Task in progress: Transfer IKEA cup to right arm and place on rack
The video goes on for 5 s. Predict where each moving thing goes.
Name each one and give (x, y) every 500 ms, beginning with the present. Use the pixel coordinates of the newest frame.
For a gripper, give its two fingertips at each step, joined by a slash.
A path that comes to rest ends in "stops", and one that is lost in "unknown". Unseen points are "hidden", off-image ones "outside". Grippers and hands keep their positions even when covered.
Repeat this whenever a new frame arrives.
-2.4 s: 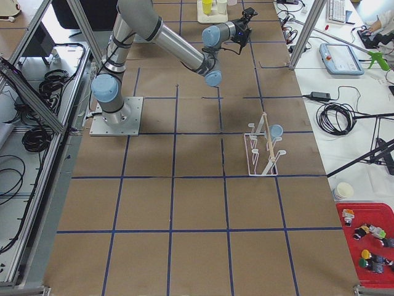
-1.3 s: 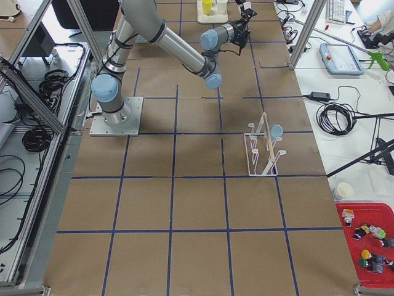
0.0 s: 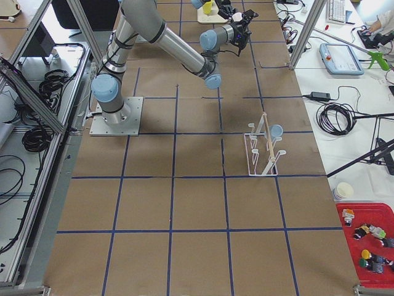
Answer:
robot's left gripper: (234, 24)/(234, 24) (228, 19)/(228, 19) (226, 17)/(226, 17) (230, 20)/(229, 20) stops
robot's right gripper: (257, 16)/(251, 31) (259, 21)/(252, 36) (252, 23)/(244, 37) (245, 18)/(238, 33) (243, 17)/(236, 32) (244, 19)/(237, 34) (248, 23)/(240, 37) (243, 23)/(235, 37) (239, 20)/(232, 34) (241, 15)/(232, 29) (241, 15)/(232, 29)

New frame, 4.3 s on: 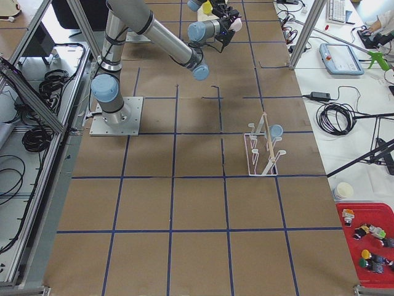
pale pink cup: (235, 22) (235, 22) (235, 22) (235, 23) (235, 23) (236, 23) (236, 23) (239, 24) (242, 25) (248, 33) (258, 48)
robot's left gripper: (230, 23)/(229, 23) (230, 23)/(229, 23) (230, 23)/(229, 23) (230, 23)/(229, 23) (230, 23)/(229, 23) (230, 23)/(229, 23) (230, 23)/(229, 23) (234, 21)/(228, 20) (238, 14)/(227, 13) (241, 8)/(232, 7) (243, 5)/(238, 5)
robot's right gripper: (240, 17)/(232, 31) (241, 15)/(232, 29) (241, 16)/(232, 29) (241, 17)/(233, 31) (241, 17)/(232, 31) (240, 17)/(232, 29) (240, 17)/(233, 27) (240, 17)/(234, 27) (242, 17)/(236, 27) (254, 25)/(251, 38) (263, 41)/(266, 54)

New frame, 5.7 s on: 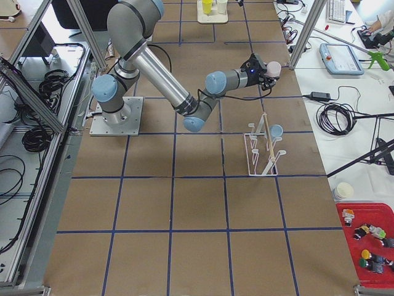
pale pink cup: (273, 70) (277, 95) (283, 117) (289, 138) (290, 146) (288, 146) (284, 150) (281, 155) stops
robot's left gripper: (242, 5)/(242, 8) (235, 2)/(237, 7) outside/(223, 1) outside outside outside stops
robot's right gripper: (272, 71)/(280, 83) (277, 100)/(285, 112) (288, 130)/(297, 142) (289, 141)/(299, 153) (287, 141)/(297, 153) (285, 140)/(294, 152) (284, 141)/(293, 153) (281, 140)/(293, 156) (282, 139)/(294, 156) (286, 130)/(298, 148) (277, 111)/(288, 130)

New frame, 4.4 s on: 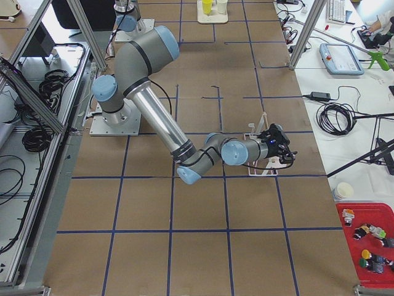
robot's right gripper: (285, 133)/(298, 150) (279, 114)/(290, 133) (263, 92)/(273, 110) (245, 63)/(252, 81) (230, 45)/(234, 61) (221, 29)/(221, 43) (214, 34)/(215, 46) (208, 35)/(209, 47) (206, 33)/(207, 45) (207, 36)/(207, 48) (206, 33)/(206, 45)

